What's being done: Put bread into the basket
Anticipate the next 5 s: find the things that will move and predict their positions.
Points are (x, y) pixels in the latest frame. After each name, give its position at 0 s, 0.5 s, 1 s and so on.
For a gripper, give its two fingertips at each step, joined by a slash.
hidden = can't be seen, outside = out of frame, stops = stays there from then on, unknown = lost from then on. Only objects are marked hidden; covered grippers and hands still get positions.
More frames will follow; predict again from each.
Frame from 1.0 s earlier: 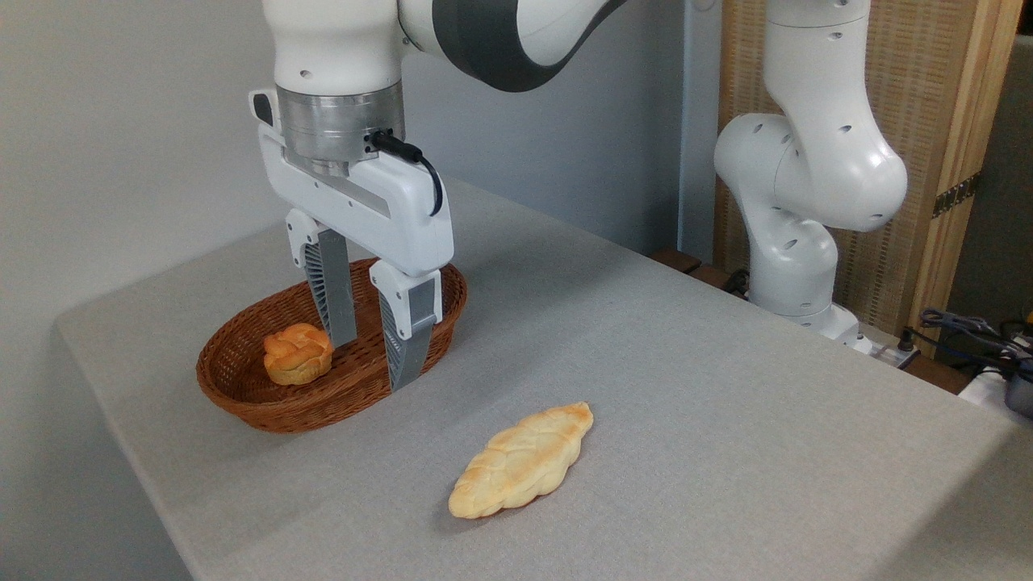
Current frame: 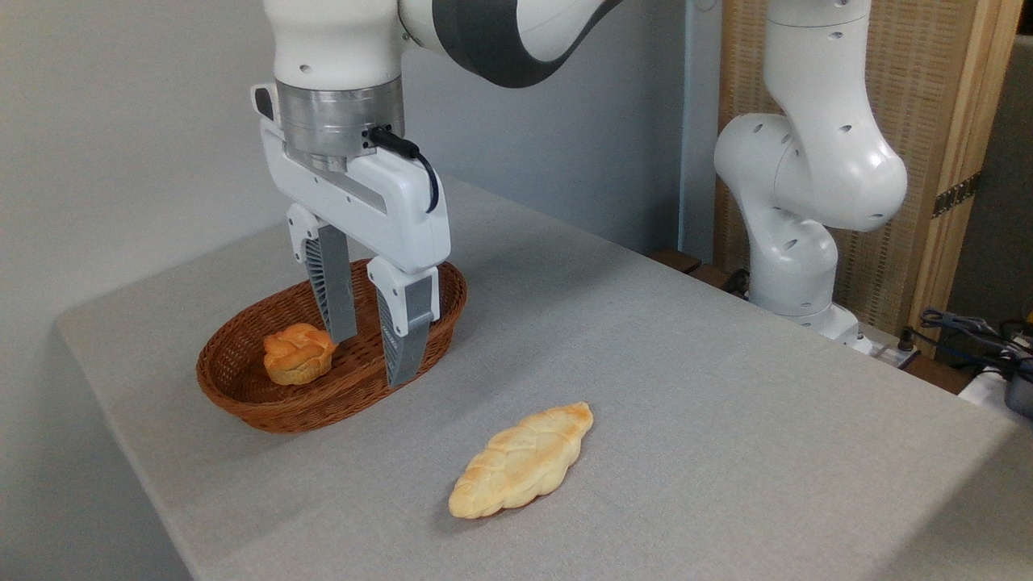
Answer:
long pale braided bread: (521, 460) (521, 460) (521, 460) (521, 460) (521, 460) (521, 460) (521, 461) (520, 461) (500, 454) (448, 408) (381, 329)
white gripper with gray fingers: (342, 342)/(397, 386) (399, 357)/(457, 397) (465, 391)/(525, 432) (472, 417)/(530, 462) (475, 434)/(533, 479) (483, 443)/(538, 486) (486, 448)/(535, 487) (488, 453)/(531, 489) (472, 443)/(509, 476) (423, 394)/(456, 424) (360, 315)/(389, 342)

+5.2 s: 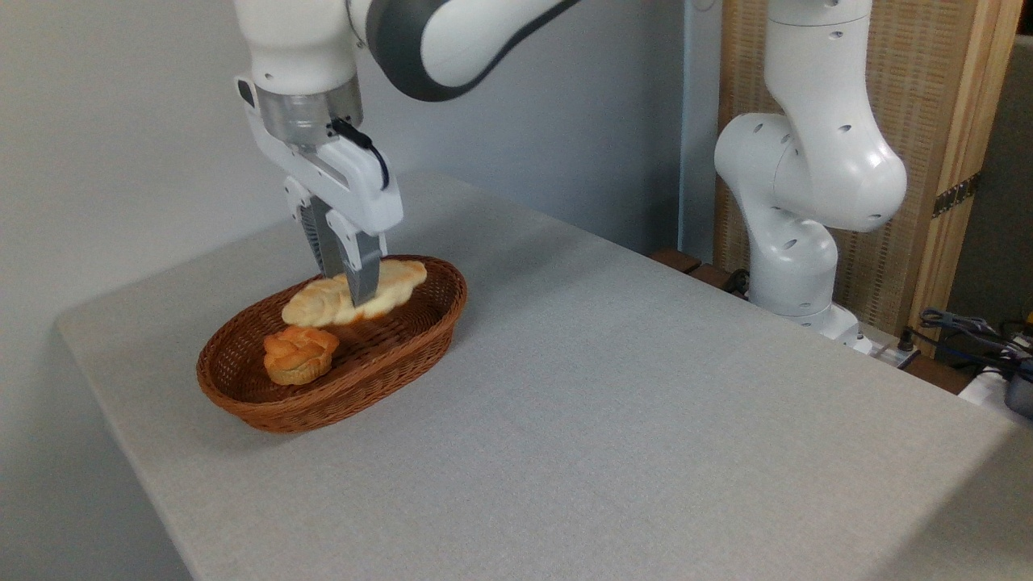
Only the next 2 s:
long pale braided bread: (353, 294) (360, 311) (367, 327) stops
white gripper with gray fingers: (334, 281)/(362, 307) (334, 276)/(364, 305) (334, 272)/(366, 304) (314, 302)/(363, 338) (339, 339)/(392, 382)

